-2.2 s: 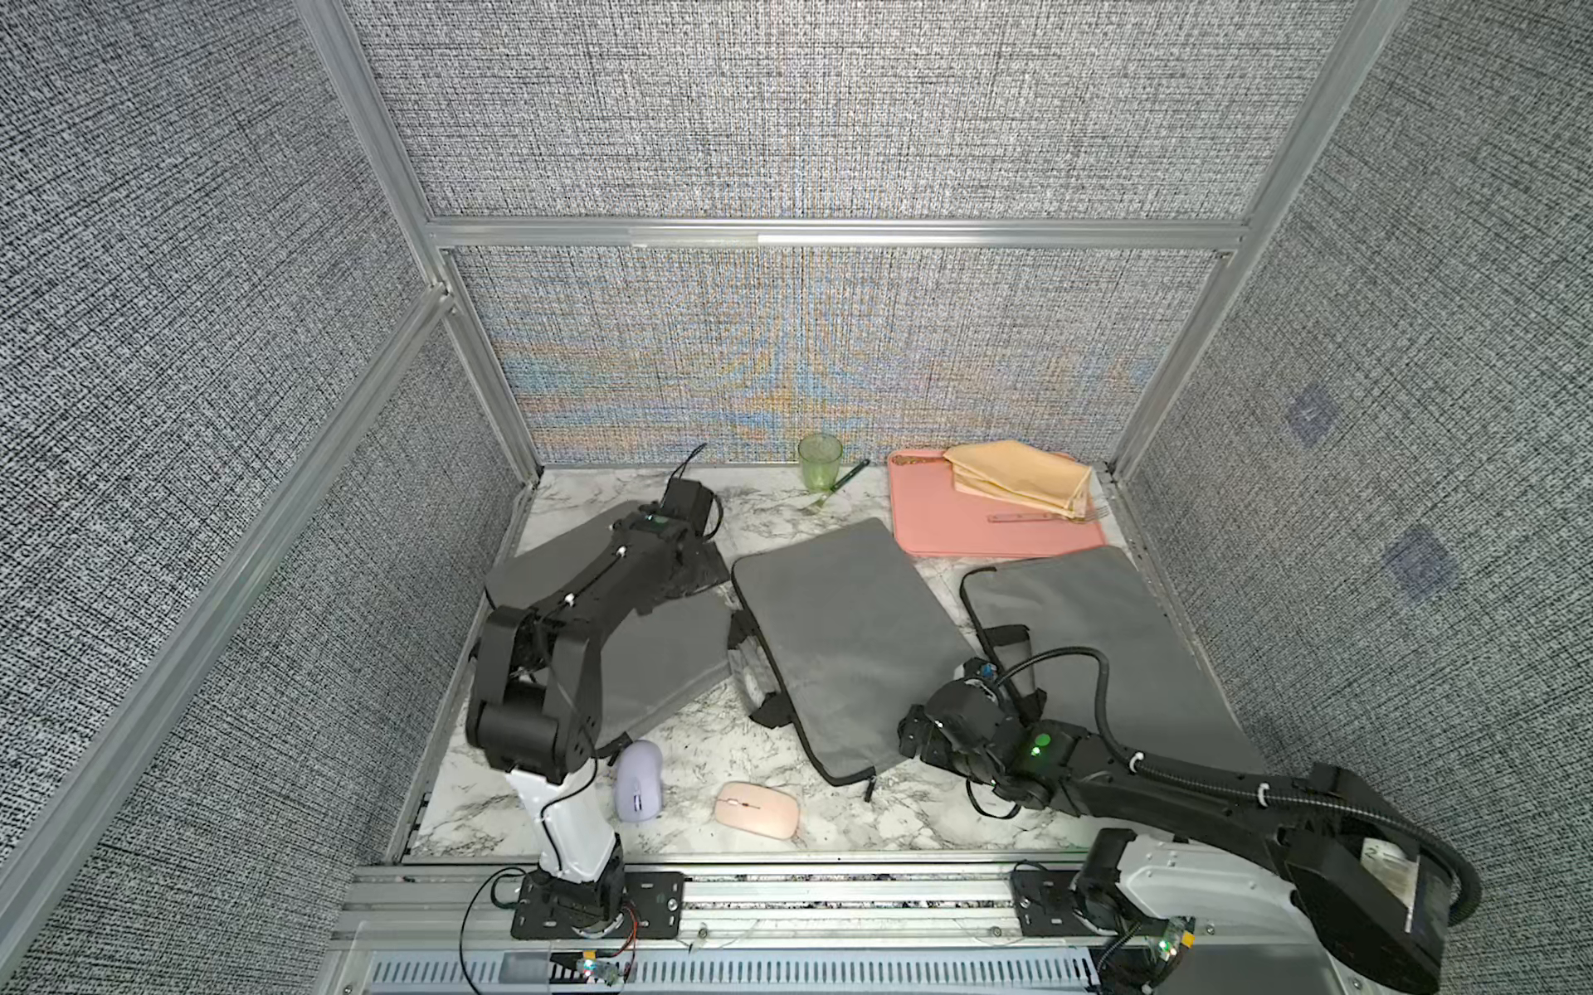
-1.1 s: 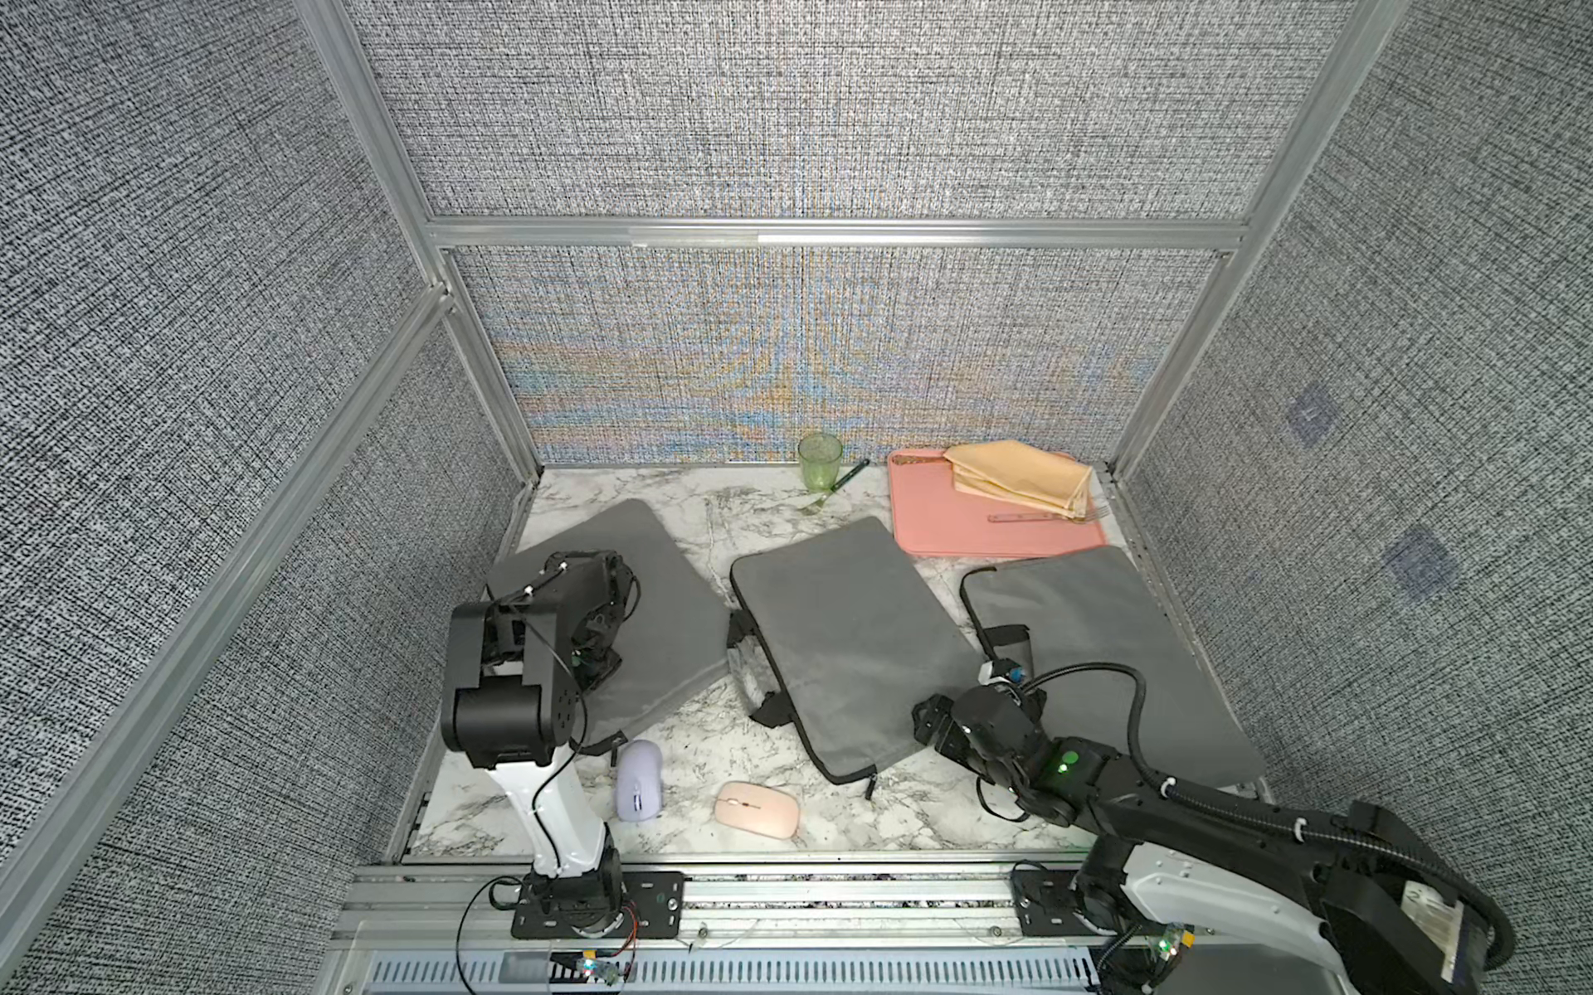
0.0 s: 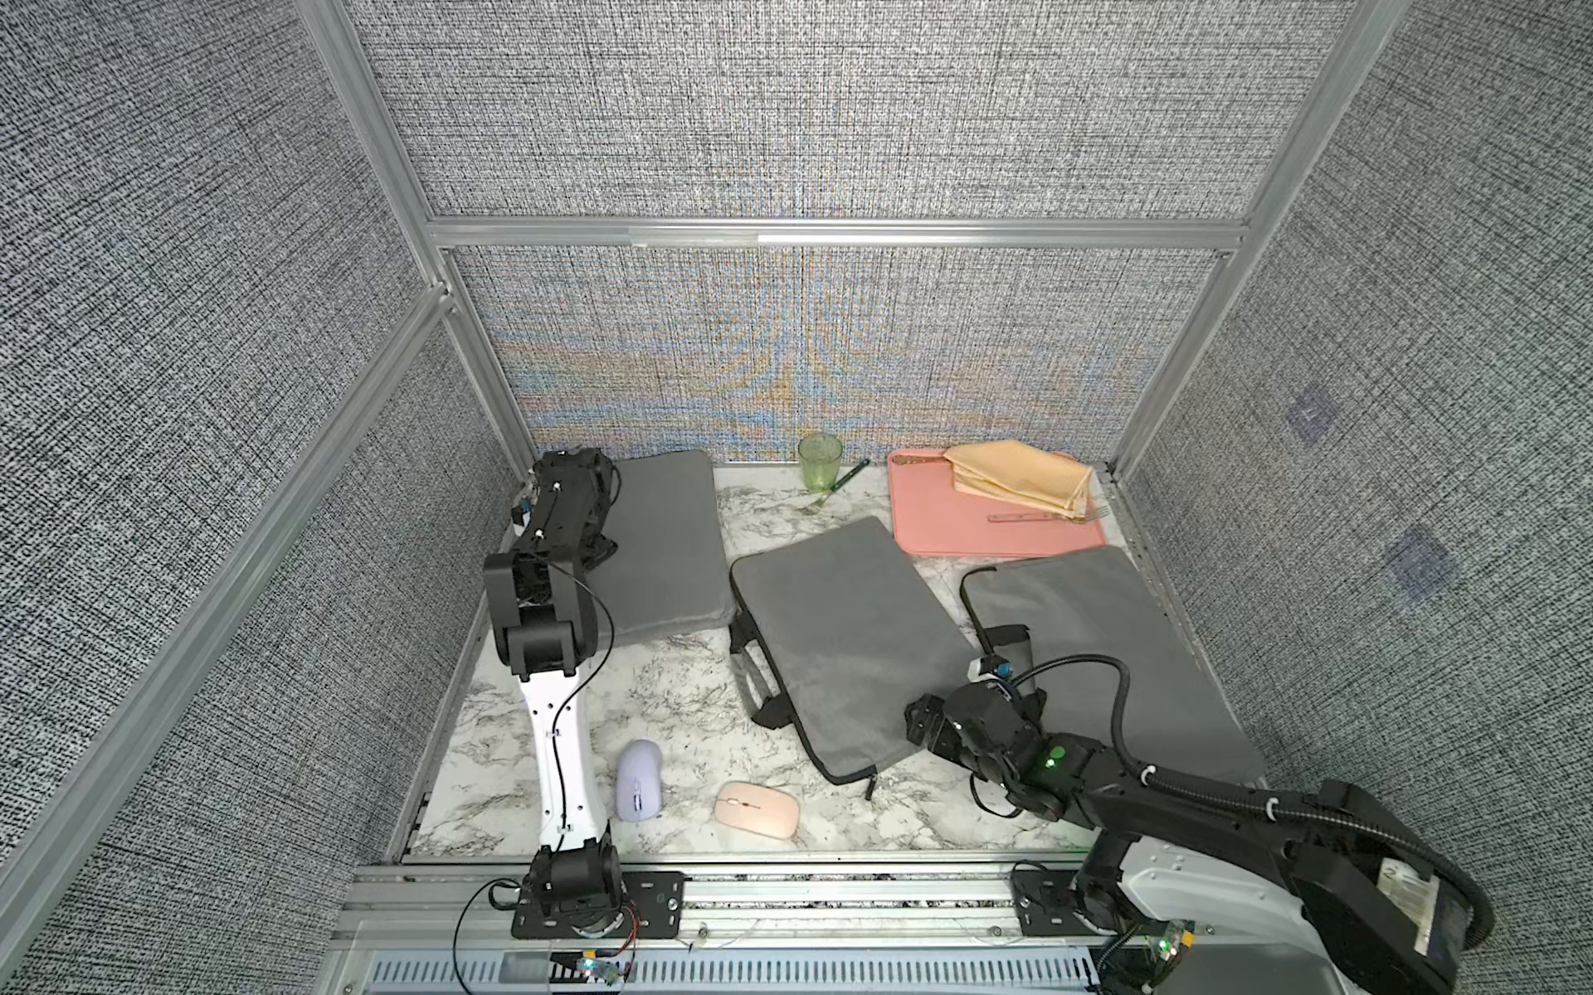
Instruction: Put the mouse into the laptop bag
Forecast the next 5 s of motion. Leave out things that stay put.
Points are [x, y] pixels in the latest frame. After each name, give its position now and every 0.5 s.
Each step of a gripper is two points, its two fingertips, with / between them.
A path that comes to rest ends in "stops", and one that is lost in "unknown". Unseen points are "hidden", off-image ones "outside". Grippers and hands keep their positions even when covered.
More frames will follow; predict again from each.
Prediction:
left gripper: [592, 547]/[612, 552] [635, 567]/[655, 595] [777, 647]/[787, 684] [784, 647]/[792, 682] [784, 647]/[792, 677] [772, 644]/[780, 669] [768, 647]/[776, 667] [768, 660]/[775, 679] [768, 654]/[777, 672] [779, 630]/[788, 646] [814, 603]/[821, 618]
right gripper: [908, 736]/[921, 704] [908, 714]/[919, 687] [926, 699]/[936, 677] [886, 759]/[881, 734] [869, 779]/[856, 749] [885, 796]/[878, 766] stops

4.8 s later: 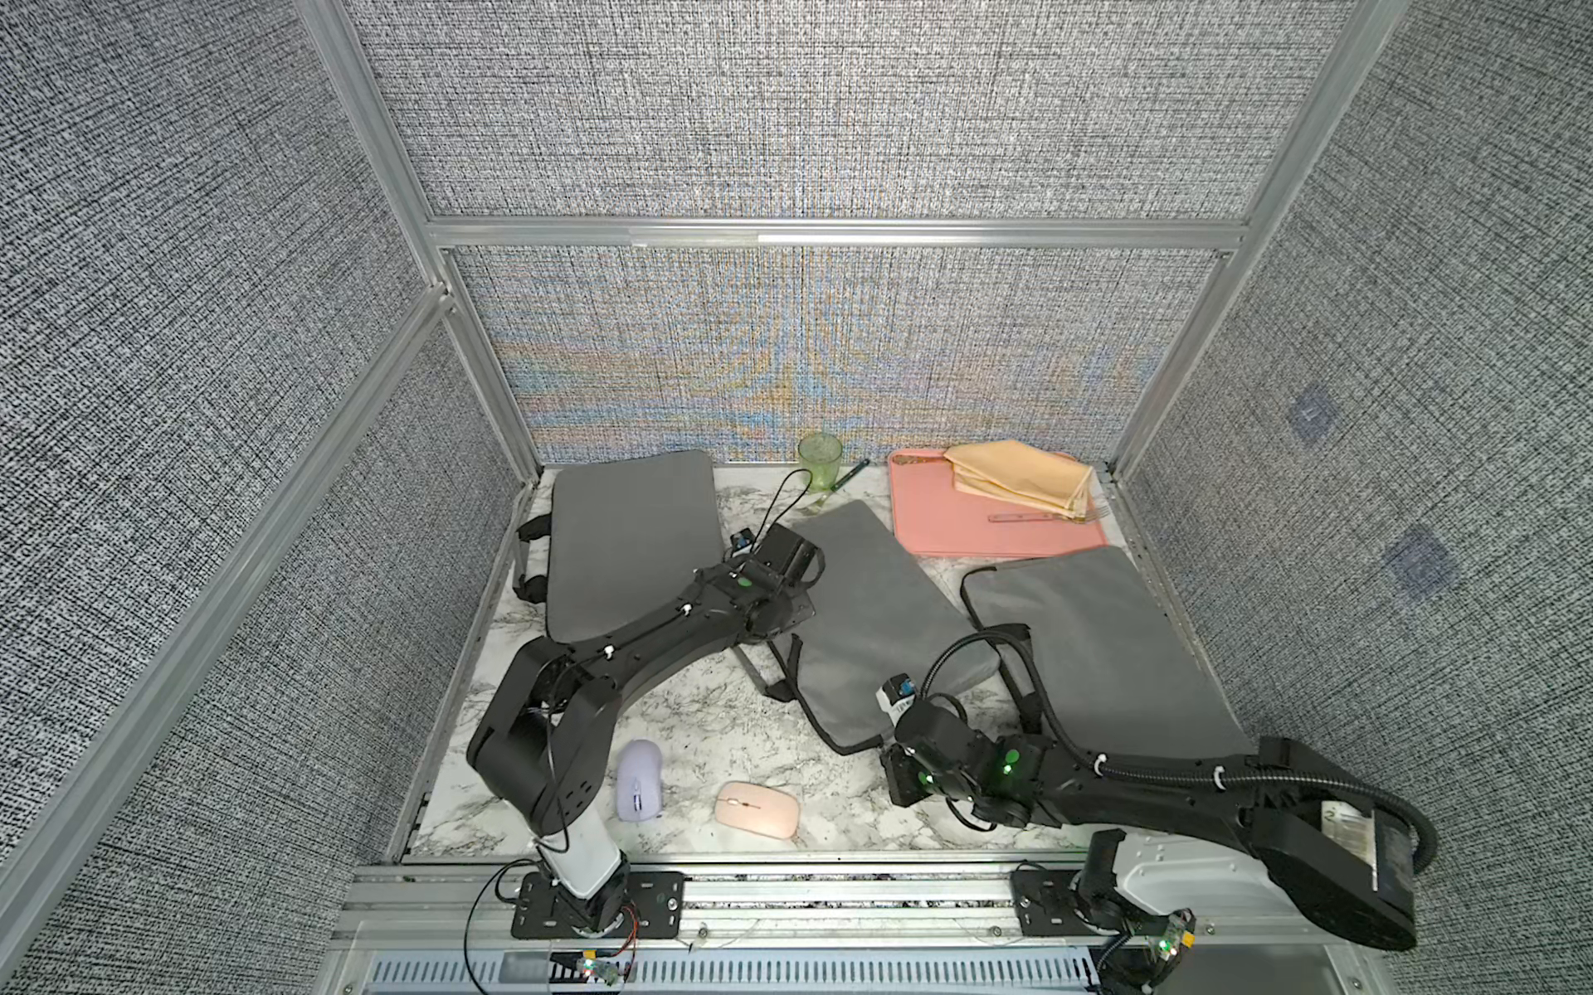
grey laptop bag with zipper: [854, 622] [858, 622] [874, 625] [884, 627] [888, 628] [898, 635] [900, 635] [894, 623] [900, 626] stops
grey laptop bag with handles: [1110, 672] [1111, 671] [1120, 665] [1125, 662] [1126, 662] [1130, 663] stops
left gripper: [796, 604]/[804, 619] [831, 604]/[839, 619] [811, 620]/[818, 636] [798, 617]/[806, 634] [799, 597]/[808, 612] [813, 610]/[820, 628] [829, 669]/[835, 689] [801, 647]/[807, 669] [810, 633]/[815, 653] [828, 638]/[833, 659] [826, 635]/[831, 661]
right gripper: [896, 798]/[886, 766] [894, 797]/[884, 765] [934, 784]/[927, 755] [957, 777]/[952, 750] [943, 786]/[936, 758] [920, 788]/[912, 761] [929, 758]/[927, 733] [950, 749]/[950, 724] [961, 751]/[961, 726] [915, 754]/[911, 732] [919, 752]/[915, 731]

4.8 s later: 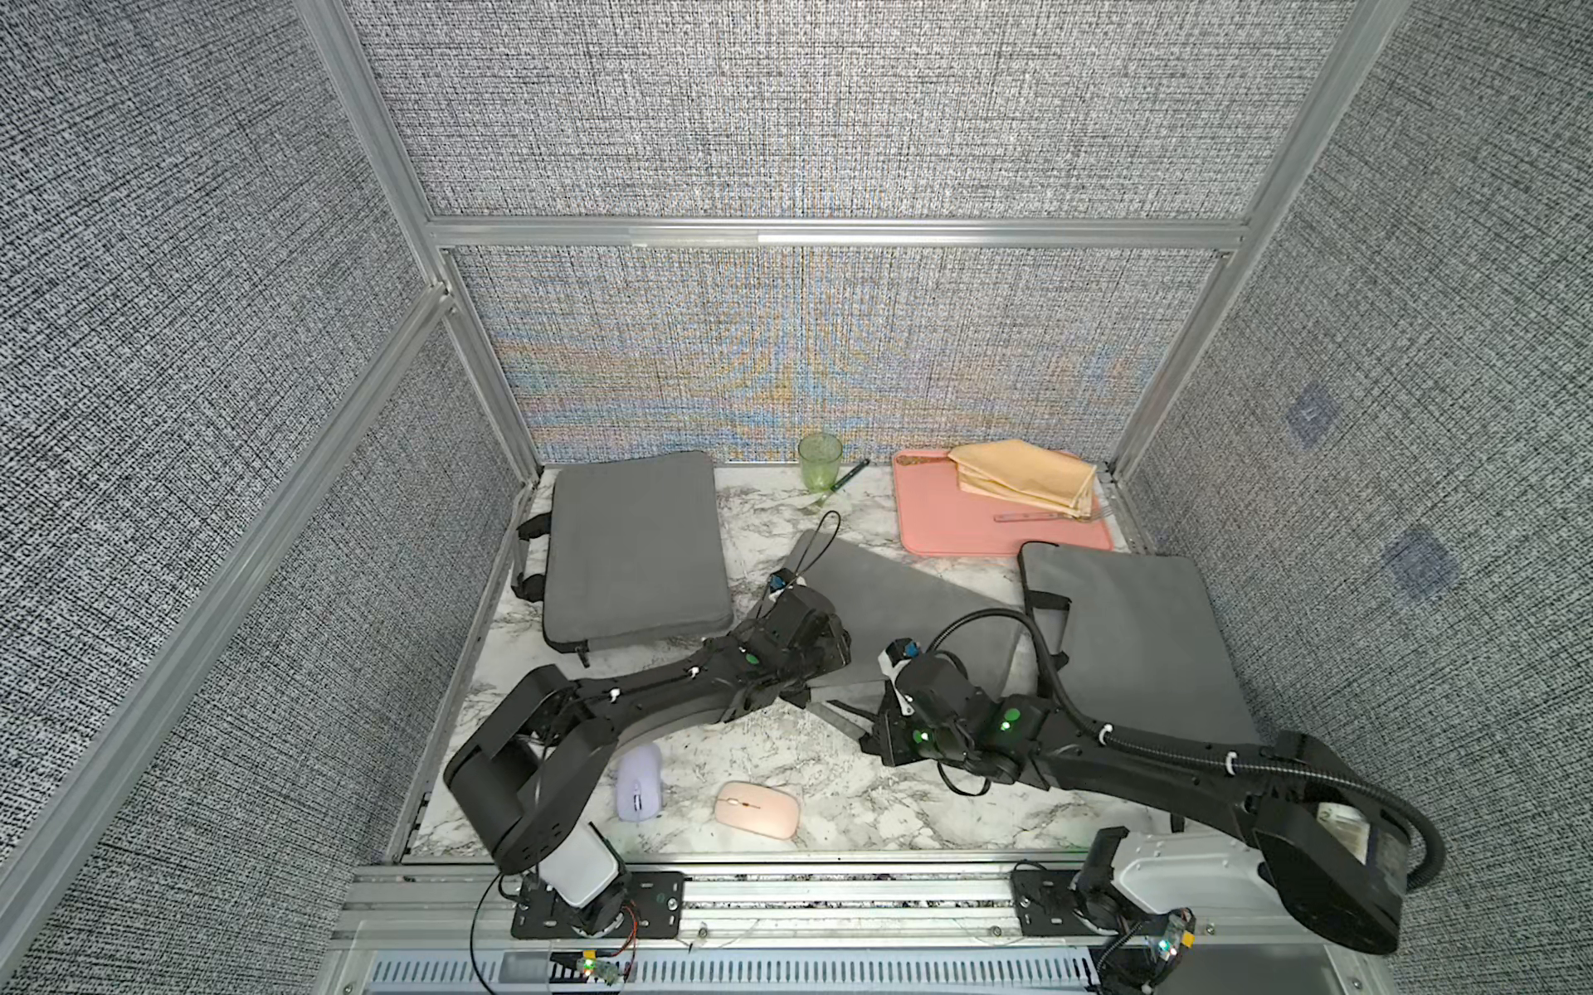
grey laptop bag with zipper: [899, 642] [908, 632] [908, 632] [902, 643] [892, 652] [876, 644] [865, 650] [835, 637] [873, 622] [888, 622] [888, 622]
pink laptop sleeve: [1001, 505] [1001, 505] [1001, 505] [1001, 505] [1001, 505] [1001, 505] [1001, 505] [1004, 504] [1021, 503] [1043, 505] [1043, 505]
folded yellow cloth: [1028, 478] [1028, 478] [1028, 478] [1028, 478] [1028, 478] [1028, 478] [1028, 478] [1032, 478] [1048, 478] [1070, 478] [1070, 478]
left gripper: [839, 642]/[844, 664] [806, 624]/[811, 657] [820, 628]/[827, 655] [813, 633]/[819, 657] [803, 643]/[808, 665] [817, 665]/[822, 687] [830, 702]/[836, 726] [820, 720]/[826, 746] [882, 708]/[887, 730] [872, 694]/[878, 717] [831, 660]/[838, 681]
right gripper: [879, 756]/[871, 736] [978, 746]/[981, 724] [986, 746]/[988, 724] [928, 750]/[926, 728] [868, 748]/[862, 726] [863, 724]/[860, 704] [880, 723]/[878, 701] [864, 717]/[862, 695] [910, 739]/[902, 716] [905, 758]/[895, 733] [909, 752]/[897, 728]

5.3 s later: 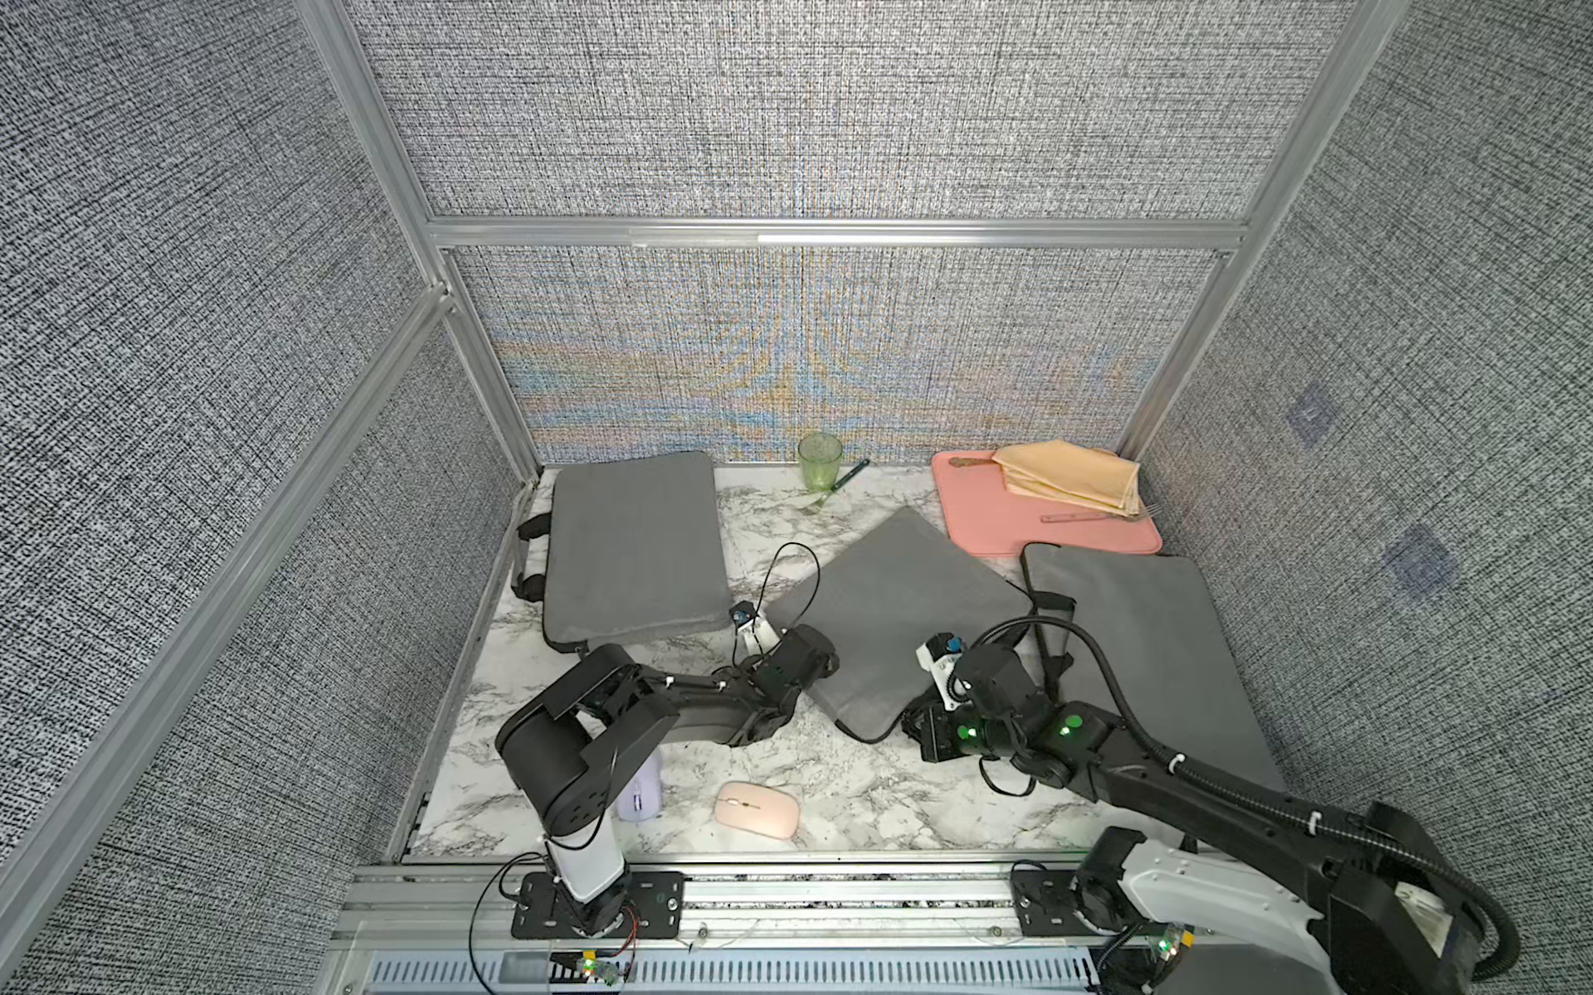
grey laptop bag with zipper: [891, 622] [896, 634] [851, 632] [859, 623] [873, 621] [876, 620] [863, 618] [843, 607] stops
left gripper: [829, 649]/[834, 669] [826, 644]/[831, 664] [807, 695]/[812, 717] [838, 722]/[843, 744] [873, 721]/[878, 741] [883, 714]/[888, 734] [858, 704]/[863, 724] [811, 655]/[819, 679] [750, 641]/[765, 681] [713, 637]/[730, 682] [705, 644]/[725, 686]
right gripper: [916, 746]/[904, 724] [889, 786]/[876, 759] [885, 761]/[872, 737] [911, 730]/[906, 708] [932, 762]/[926, 737] [904, 776]/[899, 751] [865, 779]/[859, 753] [837, 783]/[824, 750] [786, 817]/[788, 776] [746, 855]/[758, 802] [751, 837]/[757, 787]

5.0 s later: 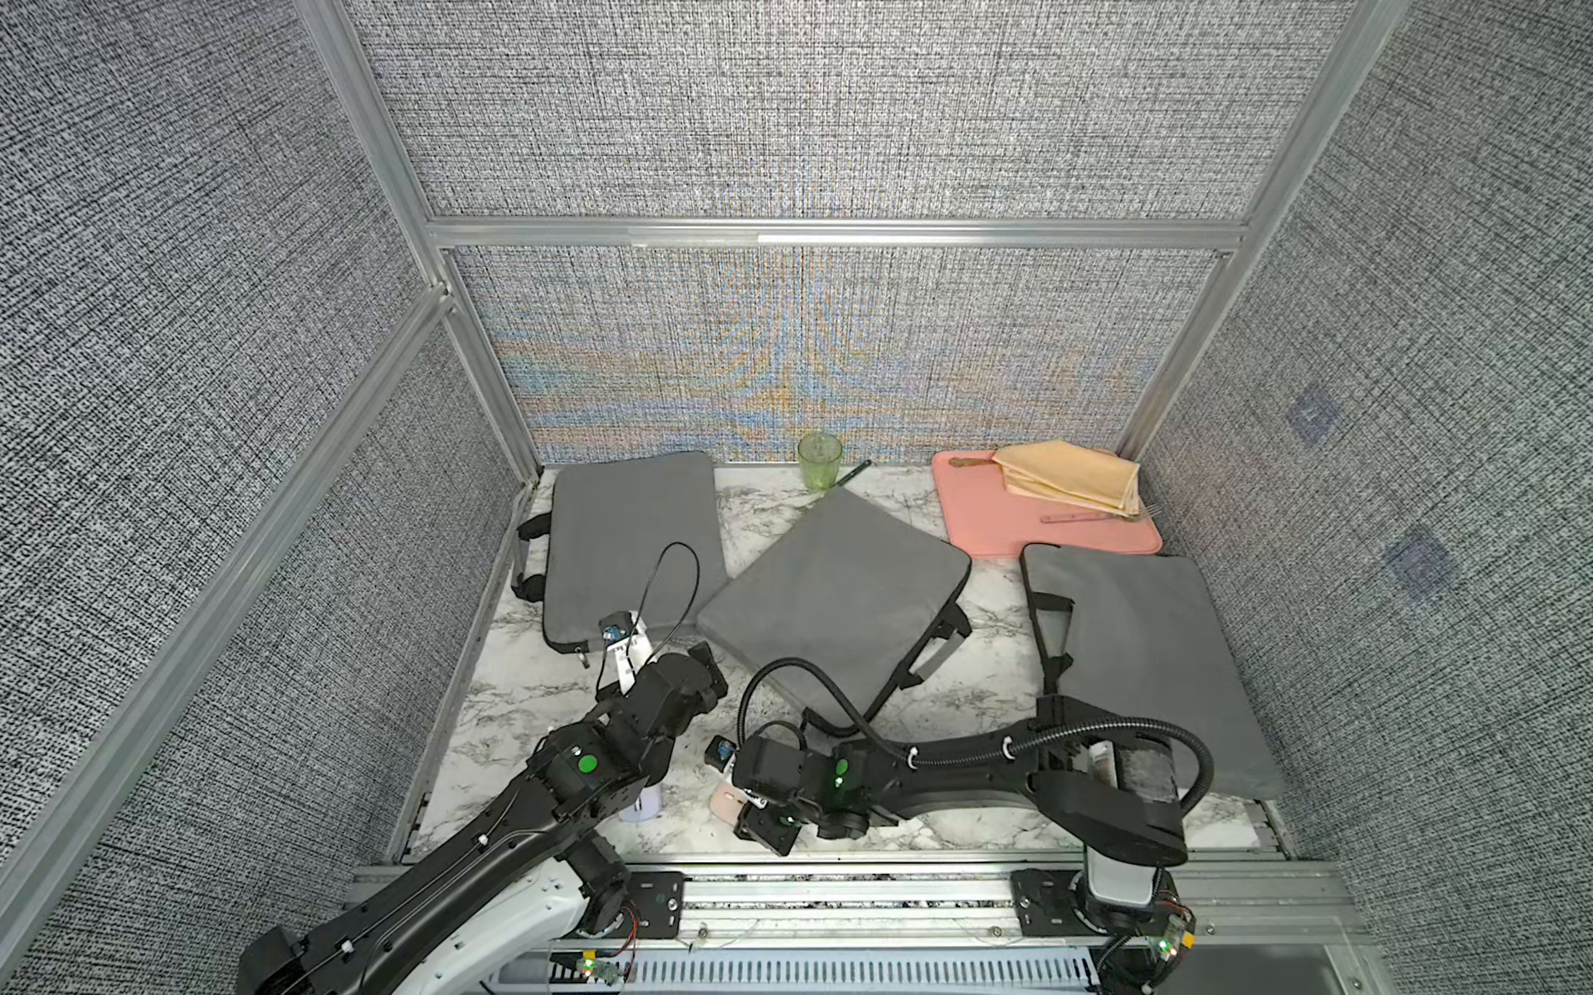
pink computer mouse: [752, 808] [869, 704] [1028, 664] [1090, 699] [1083, 701] [1079, 701] [1020, 682] [966, 619] [941, 582] [933, 597] [933, 597]
left gripper: [704, 644]/[724, 687] [767, 639]/[774, 689] [973, 654]/[961, 699] [1001, 664]/[981, 696] [998, 664]/[978, 692] [988, 656]/[968, 683] [966, 593]/[954, 612] [961, 561]/[951, 581] stops
right gripper: [752, 836]/[757, 786] [866, 739]/[884, 692] [1008, 696]/[1040, 659] [1065, 711]/[1095, 672] [1060, 711]/[1088, 672] [1056, 711]/[1084, 672] [1010, 692]/[1009, 654] [970, 629]/[965, 594] [956, 599]/[956, 570] [953, 607]/[953, 575] [963, 619]/[963, 595]

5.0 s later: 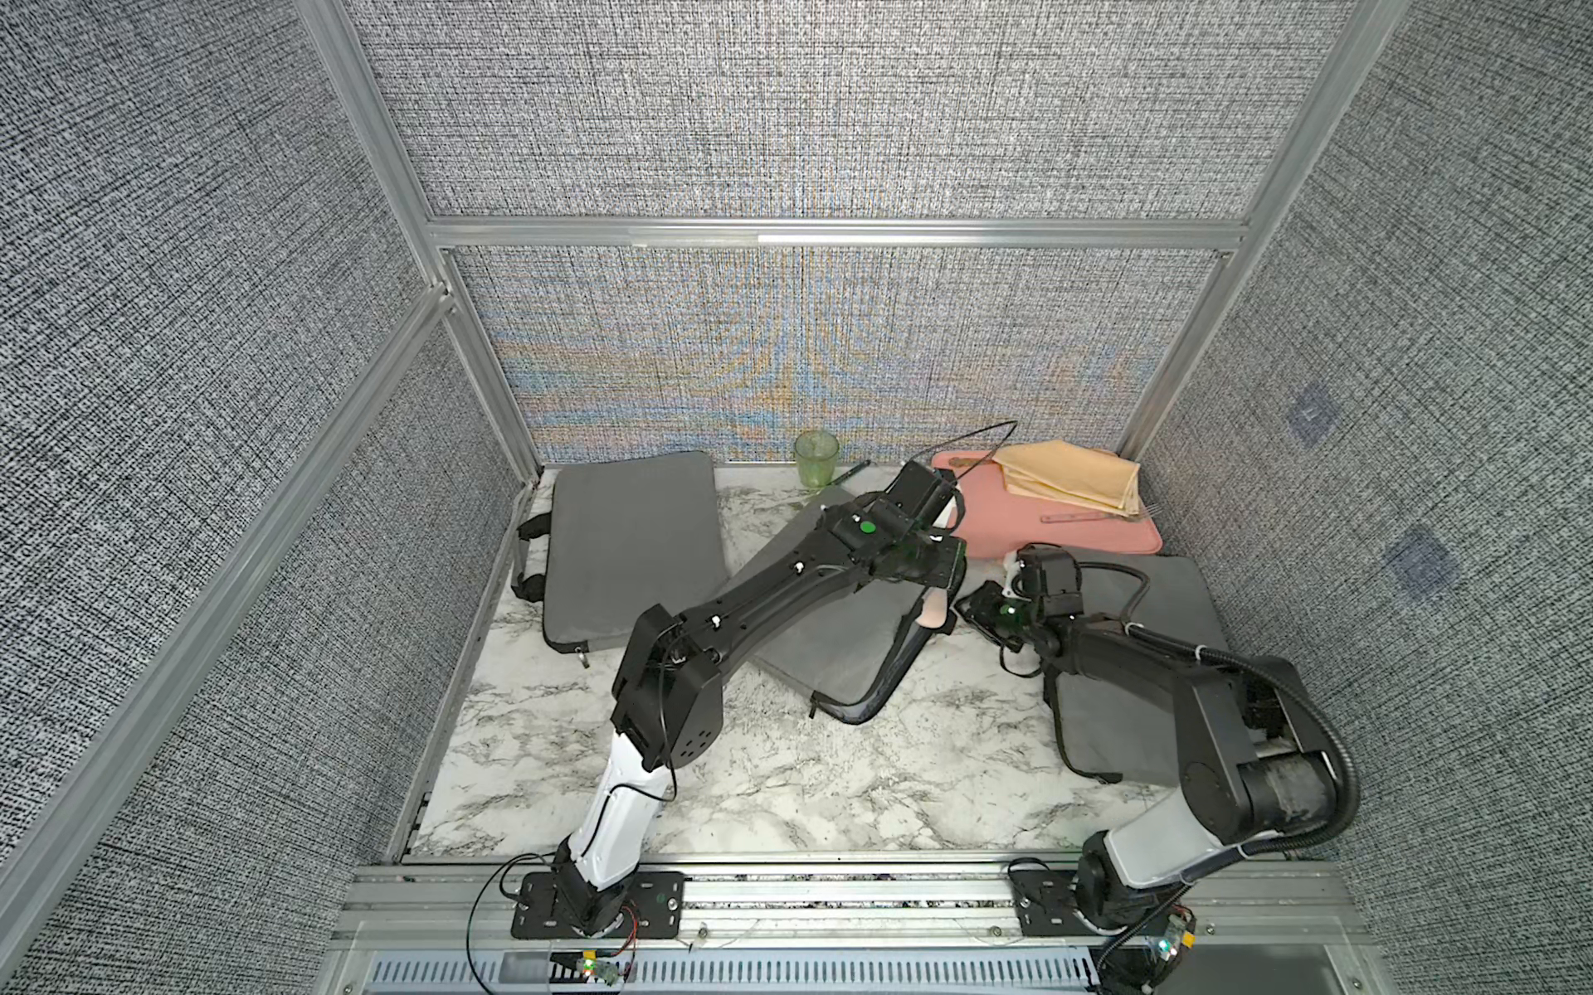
grey laptop bag with zipper: [836, 599] [836, 599] [836, 599] [837, 600] [838, 603] [864, 631] [906, 674] [906, 674] [892, 653] [868, 629] [859, 609]
left gripper: [958, 565]/[948, 585] [959, 564]/[949, 583] [960, 561]/[950, 581] [961, 560]/[951, 582] [963, 562]/[953, 595] [908, 599]/[901, 641] [816, 662]/[814, 709] [816, 674]/[820, 713] [819, 665]/[824, 694] [803, 658]/[808, 680] [801, 637]/[806, 657]
right gripper: [963, 619]/[963, 595] [962, 640]/[969, 613] [942, 634]/[945, 611] [909, 639]/[914, 617] [925, 639]/[930, 617] [957, 678]/[963, 657] [1001, 744]/[1008, 724] [1007, 740]/[1014, 720] [987, 706]/[995, 687] [966, 691]/[974, 669] [973, 726]/[981, 699]

